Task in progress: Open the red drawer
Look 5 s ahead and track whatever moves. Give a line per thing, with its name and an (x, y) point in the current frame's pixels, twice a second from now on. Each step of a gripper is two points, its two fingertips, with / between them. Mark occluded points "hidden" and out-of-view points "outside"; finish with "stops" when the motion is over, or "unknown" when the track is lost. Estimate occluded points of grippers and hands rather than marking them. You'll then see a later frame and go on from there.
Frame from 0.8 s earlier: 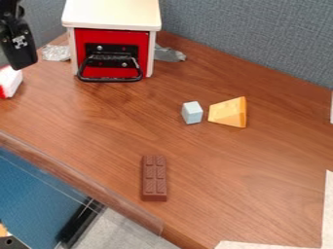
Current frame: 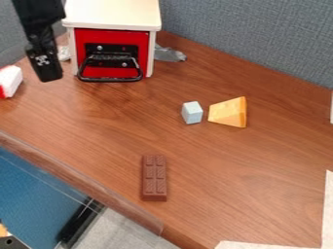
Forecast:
red drawer with black handle: (111, 54) (111, 54) (111, 54) (111, 54) (111, 54) (111, 54) (111, 58) (111, 65) (111, 72) (110, 78) (110, 79)
black robot gripper: (53, 80)/(53, 65) (78, 90)/(79, 73) (90, 93)/(91, 74) (99, 93)/(99, 74) (107, 96)/(107, 76) (111, 100)/(110, 79) (111, 102)/(112, 87) (109, 112)/(111, 100) (106, 129)/(108, 115) (100, 141)/(103, 125) (86, 131)/(89, 114)

